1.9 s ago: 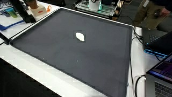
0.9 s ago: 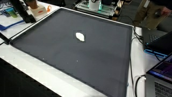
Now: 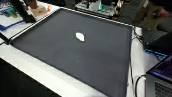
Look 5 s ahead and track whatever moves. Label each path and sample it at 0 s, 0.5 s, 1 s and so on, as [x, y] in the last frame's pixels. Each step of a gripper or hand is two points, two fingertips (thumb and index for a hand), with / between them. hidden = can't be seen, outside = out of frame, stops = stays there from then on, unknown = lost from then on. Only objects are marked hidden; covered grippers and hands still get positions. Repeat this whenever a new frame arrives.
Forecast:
gripper: [76, 4]/[87, 8] [78, 18]/[89, 20] [77, 24]/[88, 25] [78, 25]/[89, 26] [77, 26]/[88, 26] [77, 28]/[87, 28] [77, 28]/[88, 28] [80, 27]/[91, 28] [81, 26]/[92, 27] [77, 25]/[89, 27] [79, 25]/[91, 27]

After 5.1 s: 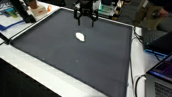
gripper: [80, 25]/[92, 27] [80, 25]/[92, 27] [77, 21]/[90, 24] [77, 23]/[88, 26] [76, 23]/[87, 26] [74, 22]/[85, 28] [72, 25]/[82, 31] [71, 26]/[81, 32] [68, 27]/[77, 34] [67, 32]/[77, 38] [68, 32]/[77, 39]

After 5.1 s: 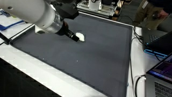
gripper: [68, 33]/[77, 39] [70, 34]/[78, 41] [71, 35]/[79, 41] [72, 33]/[80, 40] [74, 33]/[82, 39] [74, 32]/[82, 39] [75, 32]/[83, 39] [75, 31]/[86, 37] [67, 25]/[80, 30] [67, 26]/[79, 31] [65, 30]/[77, 36]

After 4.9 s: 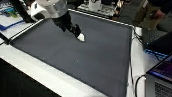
teal scoop with black grip block: [153, 15] [153, 15] [153, 15] [153, 15] [153, 15] [154, 15] [154, 15] [154, 15] [154, 15] [155, 17] [156, 18]
human hand: [156, 12]/[155, 17] [157, 12]/[155, 17] [157, 12]/[155, 17] [157, 12]/[155, 17] [157, 12]/[155, 17] [157, 12]/[156, 17] [157, 12]/[156, 17] [157, 12]/[156, 16] [158, 13]/[156, 18] [158, 14]/[156, 19] [159, 16]/[157, 20]
gripper: [65, 31]/[76, 36] [66, 25]/[78, 31] [66, 21]/[78, 27] [66, 22]/[78, 24] [69, 23]/[80, 22] [69, 24]/[81, 24] [74, 28]/[85, 24] [70, 28]/[78, 23] [69, 28]/[75, 22] [70, 29]/[78, 24] [86, 22]/[94, 17]

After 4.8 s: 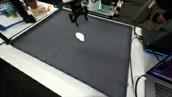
teal scoop with black grip block: [156, 17] [157, 18] [153, 14] [139, 13] [125, 11] [111, 10] [104, 13] [107, 14] [106, 14] [105, 14] [103, 14]
human hand: [158, 15]/[156, 20] [160, 17]/[159, 21] [155, 14]/[155, 18] [140, 13]/[140, 18] [124, 13]/[124, 18] [109, 13]/[109, 19] [101, 16]/[99, 21] [106, 15]/[104, 20] [115, 9]/[113, 15] [123, 4]/[121, 11] outside
gripper: [78, 26]/[86, 21] [92, 12]/[102, 8] [90, 10]/[103, 7] [86, 9]/[100, 9] [92, 10]/[105, 7] [93, 9]/[106, 7] [96, 9]/[109, 7] [99, 10]/[109, 8] [101, 10]/[108, 8] stops

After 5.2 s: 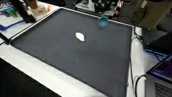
teal scoop with black grip block: [103, 14] [90, 10] [84, 6] [82, 3] [76, 9] [75, 14] [75, 22] [79, 23] [79, 24] [78, 25] [79, 23]
gripper: [99, 10]/[106, 8] [85, 1]/[93, 1] [81, 0]/[88, 1] outside [71, 1]/[79, 1] [71, 9]/[78, 10] [71, 18]/[77, 19] [75, 20]/[82, 20] [75, 22]/[81, 22] [74, 23]/[80, 23] [75, 20]/[81, 20]

